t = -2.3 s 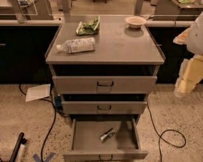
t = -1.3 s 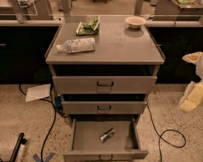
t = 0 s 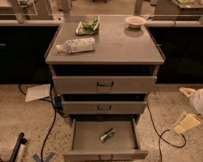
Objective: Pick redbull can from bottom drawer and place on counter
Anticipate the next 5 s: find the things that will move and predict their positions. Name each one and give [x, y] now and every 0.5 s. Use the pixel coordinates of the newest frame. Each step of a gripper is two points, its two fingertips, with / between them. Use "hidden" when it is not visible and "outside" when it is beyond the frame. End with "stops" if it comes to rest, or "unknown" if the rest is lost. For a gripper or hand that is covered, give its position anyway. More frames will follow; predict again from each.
robot gripper: [180, 89]/[174, 131] [175, 98]/[167, 137] [171, 106]/[160, 142] [159, 111]/[152, 144] [155, 114]/[149, 145] [156, 117]/[149, 147] [151, 118]/[144, 147] [144, 119]/[137, 146] [143, 119]/[135, 145] [144, 123]/[136, 148] [142, 125]/[134, 148]

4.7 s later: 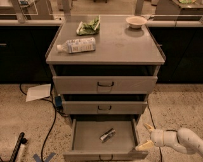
robot gripper: [144, 124]/[136, 148] [141, 126]/[132, 148] [137, 127]/[129, 147] [134, 126]/[126, 146] [134, 127]/[126, 147] [128, 125]/[121, 145] [123, 122]/[117, 143] [123, 122]/[117, 143] [124, 124]/[117, 144] [121, 123]/[113, 143] [116, 121]/[110, 142]

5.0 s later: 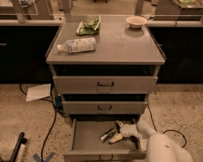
silver Red Bull can: [108, 135] [108, 135] [108, 135] [108, 135] [108, 135] [106, 135] [105, 135] [102, 135] [102, 135] [103, 133] [108, 129]
robot gripper: [116, 121]/[110, 142] [115, 122]/[109, 142] [115, 123]/[108, 142] [113, 124]/[106, 143] [111, 124]/[105, 144] [109, 125]/[104, 142] [107, 128]/[103, 139] [106, 130]/[103, 137] [106, 130]/[103, 137] [107, 129]/[105, 136] [112, 125]/[109, 132]

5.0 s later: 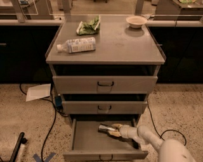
silver Red Bull can: [108, 129] [112, 122] [110, 124] [108, 124] [108, 119] [109, 114] [109, 112] [106, 109] [106, 104] [106, 98] [106, 96]
robot gripper: [112, 125]/[109, 132] [117, 119]/[113, 127] [115, 121]/[111, 129] [113, 121]/[109, 129] [114, 115]/[109, 124] [115, 110]/[110, 119] [116, 108]/[110, 117] [113, 104]/[108, 115] [113, 99]/[108, 111] [114, 92]/[108, 105] [114, 90]/[108, 103]

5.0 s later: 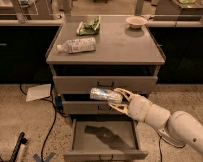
silver Red Bull can: [106, 96] [104, 86] [103, 72] [104, 56] [105, 51] [107, 48] [111, 42] [117, 39] [121, 37] stops
robot gripper: [114, 90]/[108, 103] [112, 79]/[107, 95] [113, 66]/[106, 82] [116, 50]/[107, 67] [117, 45]/[107, 61] [119, 42]/[109, 59] [123, 36]/[113, 53] [128, 32]/[120, 49] [129, 31]/[124, 47] [129, 30]/[124, 46] [130, 30]/[125, 46]

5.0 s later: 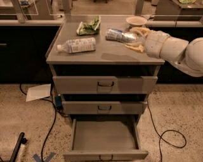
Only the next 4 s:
silver Red Bull can: [121, 36] [123, 34] [124, 34] [127, 37] [128, 40] [128, 42] stops
robot gripper: [130, 30]/[125, 46] [130, 27]/[126, 42] [132, 27]/[127, 40] [135, 31]/[129, 44] [135, 34]/[130, 47] [135, 36]/[129, 47] [134, 37]/[129, 48] [135, 37]/[129, 48] [137, 34]/[128, 48]

